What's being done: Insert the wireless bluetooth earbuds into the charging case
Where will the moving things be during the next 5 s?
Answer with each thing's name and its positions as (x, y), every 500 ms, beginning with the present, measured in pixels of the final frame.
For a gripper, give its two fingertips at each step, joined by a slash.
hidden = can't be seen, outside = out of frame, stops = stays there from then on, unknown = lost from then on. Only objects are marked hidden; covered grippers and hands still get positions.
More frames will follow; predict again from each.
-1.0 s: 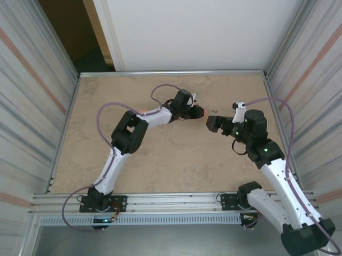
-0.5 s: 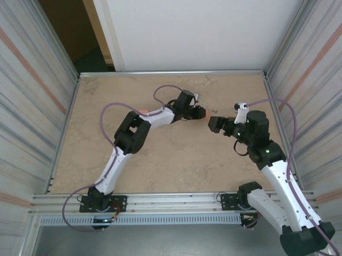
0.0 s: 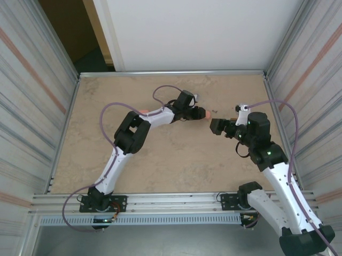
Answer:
robot's left gripper: (200, 115)/(205, 115) (199, 114)/(205, 114) (191, 93)/(199, 95) (152, 97)/(165, 100) (115, 106)/(132, 107) (100, 114)/(120, 113) (94, 118)/(115, 116) (97, 122)/(117, 121) (100, 121)/(120, 120) (106, 121)/(125, 123) (105, 125)/(124, 127)
robot's right gripper: (213, 120)/(230, 120) (217, 121)/(235, 121) (226, 117)/(245, 118) (234, 113)/(253, 116) (232, 117)/(250, 119) (230, 120)/(248, 121) (229, 119)/(247, 119) (226, 123)/(243, 124) (228, 115)/(245, 116) stops

